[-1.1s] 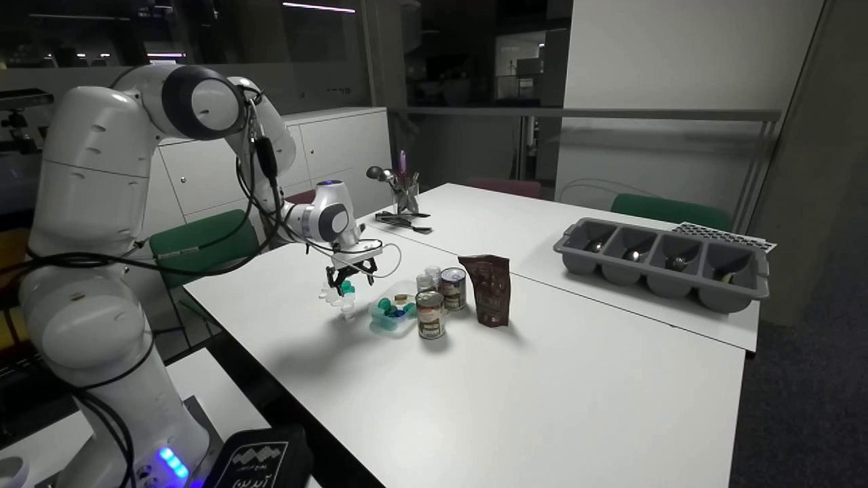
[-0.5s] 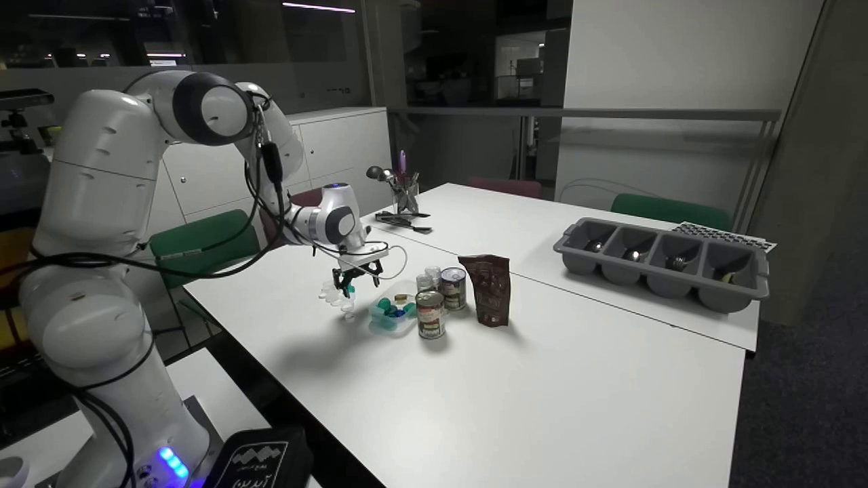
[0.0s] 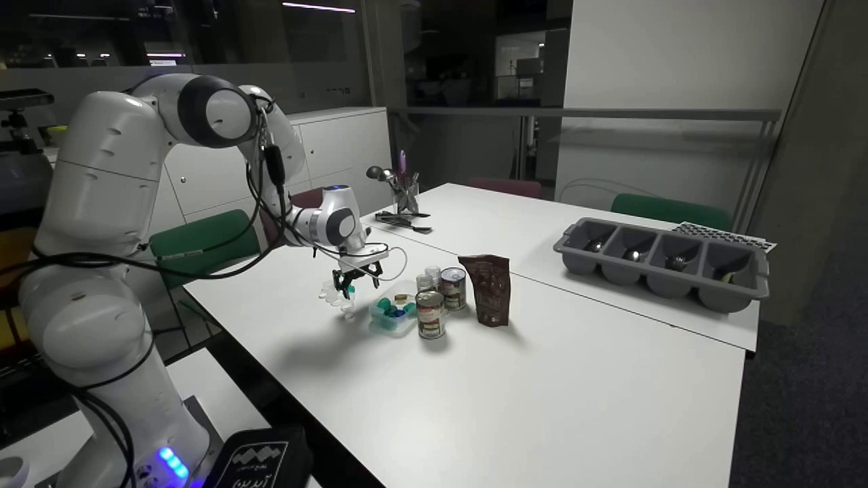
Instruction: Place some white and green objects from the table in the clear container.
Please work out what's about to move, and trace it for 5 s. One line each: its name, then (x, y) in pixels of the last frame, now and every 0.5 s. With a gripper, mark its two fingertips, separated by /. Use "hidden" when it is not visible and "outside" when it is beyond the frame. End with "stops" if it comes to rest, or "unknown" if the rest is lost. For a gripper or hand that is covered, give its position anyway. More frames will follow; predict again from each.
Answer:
white bottle cap: (365, 294) (365, 294) (365, 294) (365, 294) (365, 294) (366, 294) (367, 291) (367, 289) (380, 278) (395, 285) (399, 308)
gripper: (376, 287)/(350, 298) (375, 291)/(349, 301) (374, 291)/(348, 302) (375, 293)/(354, 302) (371, 295)/(365, 298) (369, 295)/(367, 296) (364, 295)/(362, 296) (366, 292)/(365, 293) (384, 276)/(382, 277) (400, 281)/(395, 283) (405, 285)/(385, 296)

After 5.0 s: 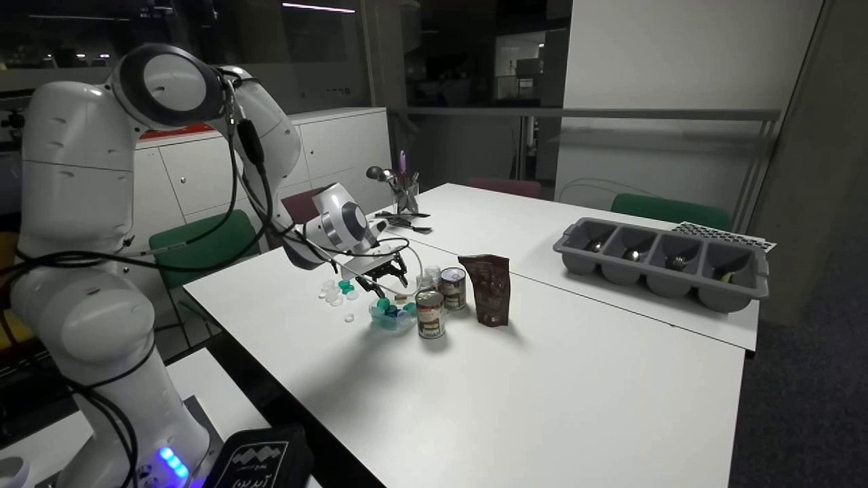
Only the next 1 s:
gripper: (405, 285)/(385, 296) (385, 267)/(361, 284) (355, 246)/(333, 265)

